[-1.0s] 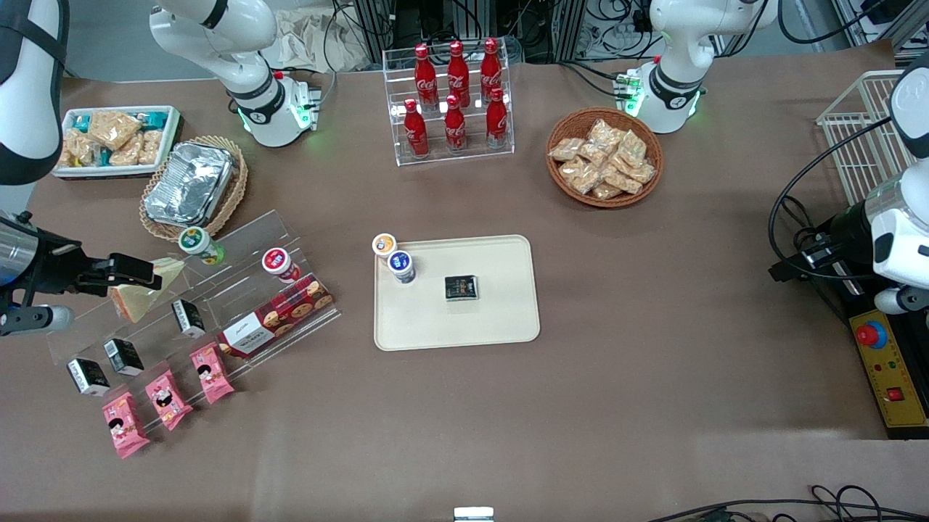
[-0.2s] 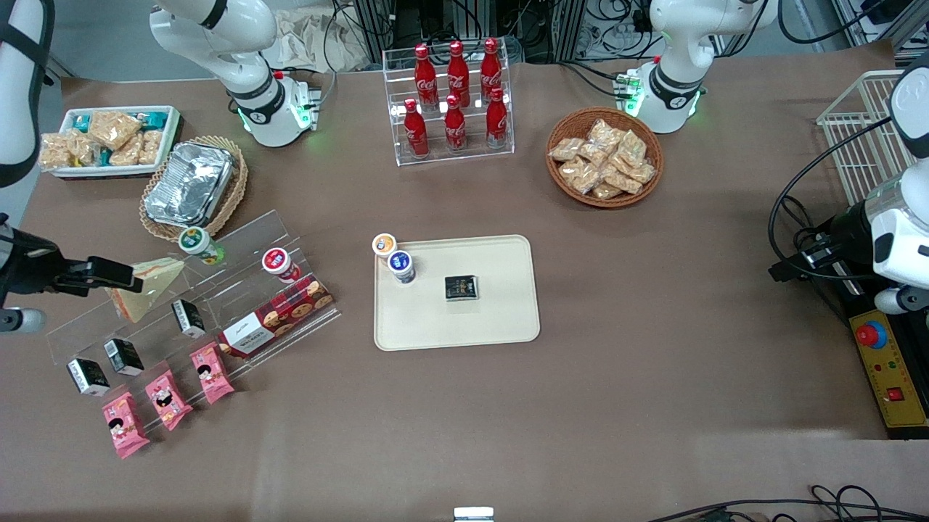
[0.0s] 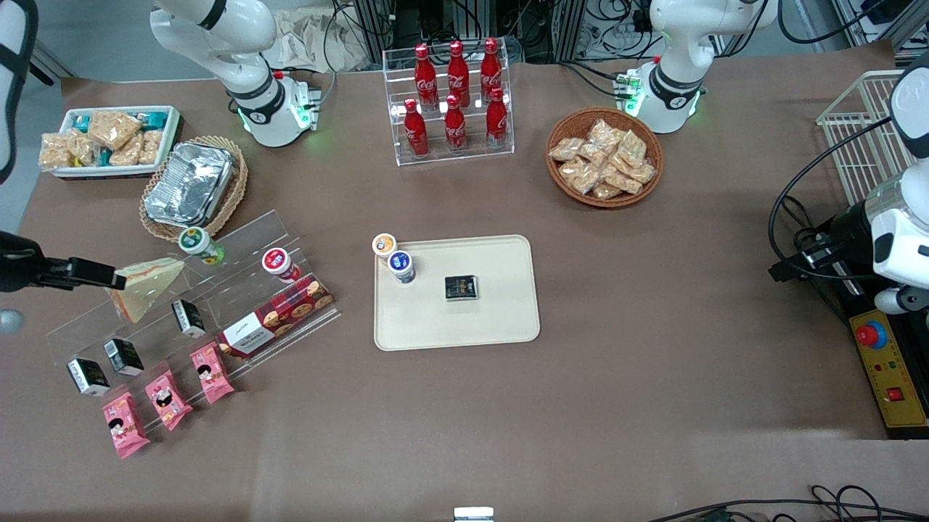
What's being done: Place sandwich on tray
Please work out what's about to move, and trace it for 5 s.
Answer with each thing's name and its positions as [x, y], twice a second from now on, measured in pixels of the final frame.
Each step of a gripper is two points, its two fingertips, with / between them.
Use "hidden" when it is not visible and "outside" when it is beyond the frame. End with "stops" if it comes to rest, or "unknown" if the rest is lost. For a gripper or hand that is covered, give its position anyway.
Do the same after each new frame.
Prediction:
wrapped triangular sandwich: [141, 286] [141, 286] [141, 286] [141, 286] [141, 286] [141, 286] [128, 292] [116, 301] [191, 301] [323, 293] [409, 301]
gripper: [78, 285]/[125, 284] [47, 266]/[91, 271] [59, 267]/[102, 275] [95, 265]/[131, 279] [108, 271]/[142, 288] [120, 280]/[145, 295] [114, 290]/[128, 297] [79, 298]/[96, 304] [151, 306]/[171, 302] [309, 291]/[326, 278] [411, 300]/[420, 286]

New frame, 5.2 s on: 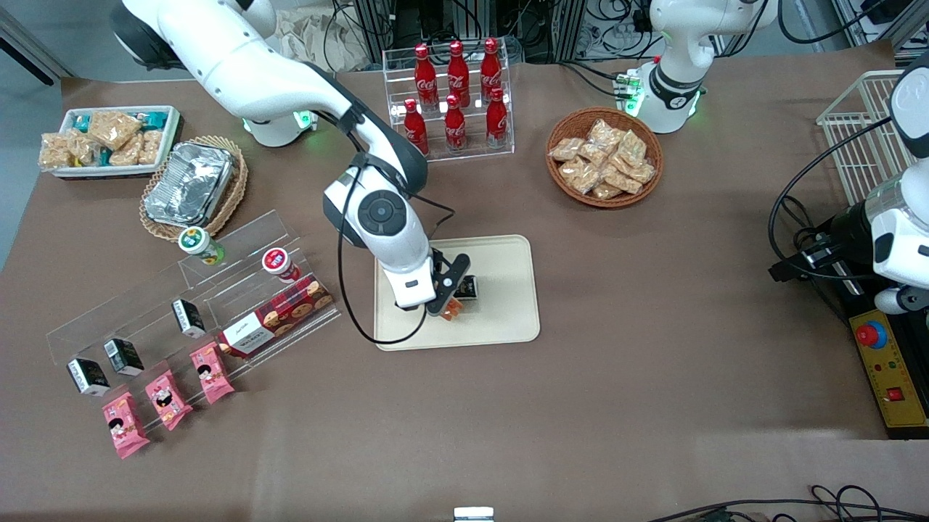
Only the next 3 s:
gripper: [424, 302]/[433, 289] [434, 314]/[442, 301] [438, 325]/[450, 300] [425, 339]/[449, 305] [334, 323]/[374, 293] [207, 302]/[260, 281] [131, 307]/[187, 296]

